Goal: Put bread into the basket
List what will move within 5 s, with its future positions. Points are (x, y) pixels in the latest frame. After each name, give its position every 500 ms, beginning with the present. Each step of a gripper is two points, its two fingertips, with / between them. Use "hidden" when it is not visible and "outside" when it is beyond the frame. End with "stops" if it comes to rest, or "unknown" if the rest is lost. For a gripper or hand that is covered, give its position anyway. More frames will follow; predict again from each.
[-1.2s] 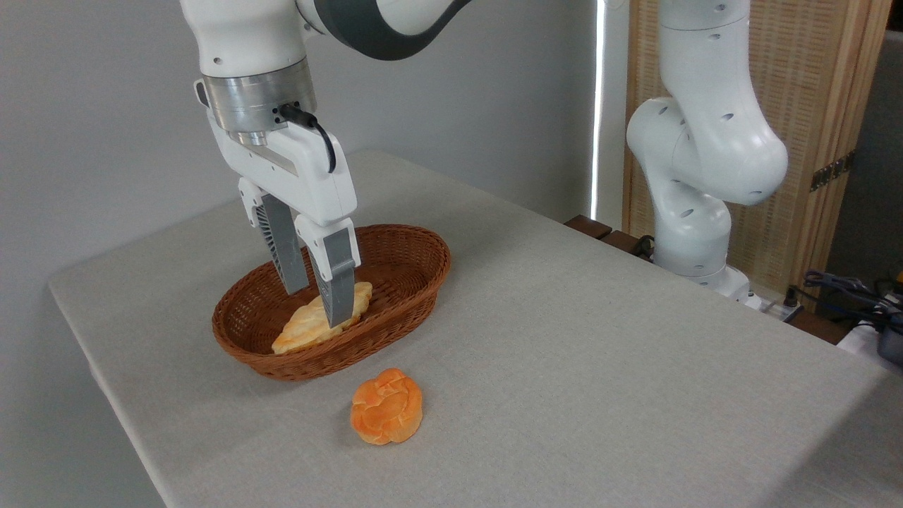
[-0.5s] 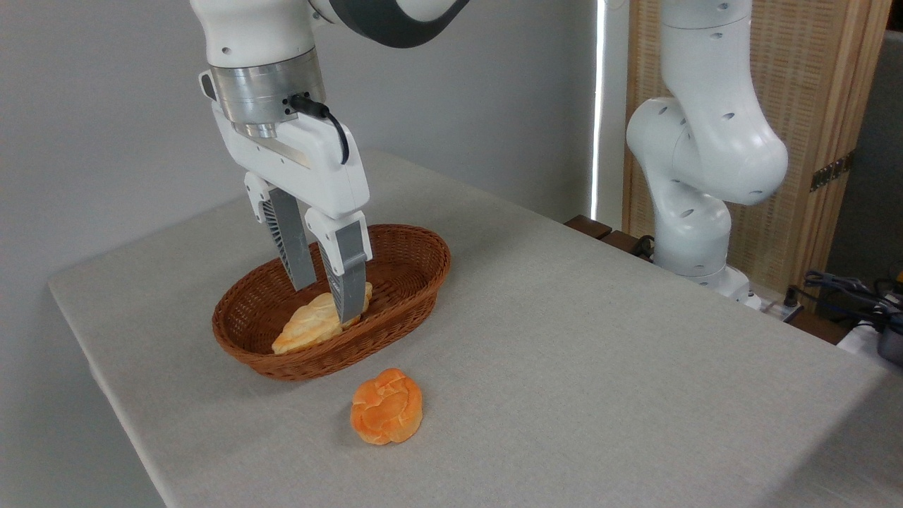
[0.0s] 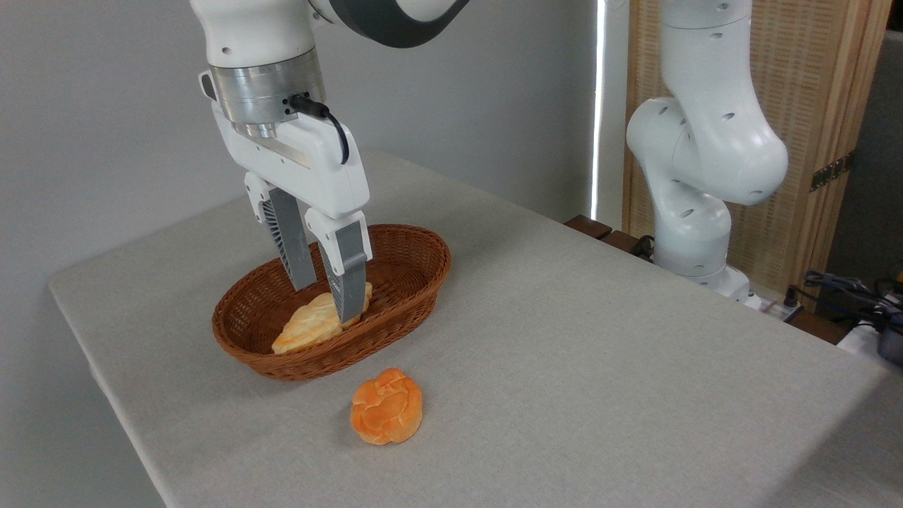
white gripper with grey fingers: (351, 319)/(305, 286) (353, 318)/(306, 286) (354, 318)/(307, 286) (361, 322)/(316, 290) (372, 330)/(329, 295) (384, 372)/(346, 332) (390, 410)/(358, 367) (391, 431)/(365, 387) (391, 445)/(374, 407) (391, 446)/(376, 414) (370, 427)/(358, 397)

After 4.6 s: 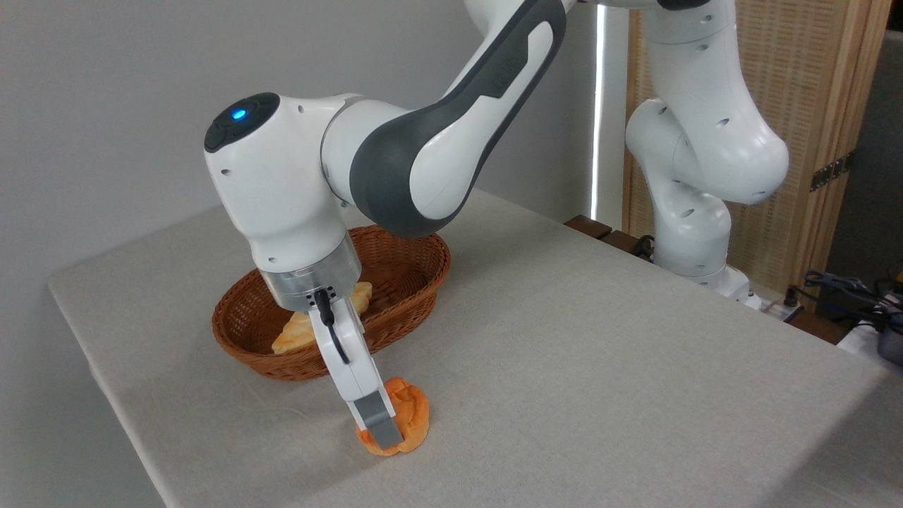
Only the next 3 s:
round orange bread roll: (394, 416) (368, 400) (330, 349) (303, 290) (298, 279) (304, 283) (308, 282)
white gripper with grey fingers: (391, 446)/(377, 415) (365, 422)/(354, 393) (327, 364)/(316, 338) (303, 303)/(287, 281) (315, 279)/(293, 255) (315, 278)/(286, 249) (315, 308)/(278, 274)

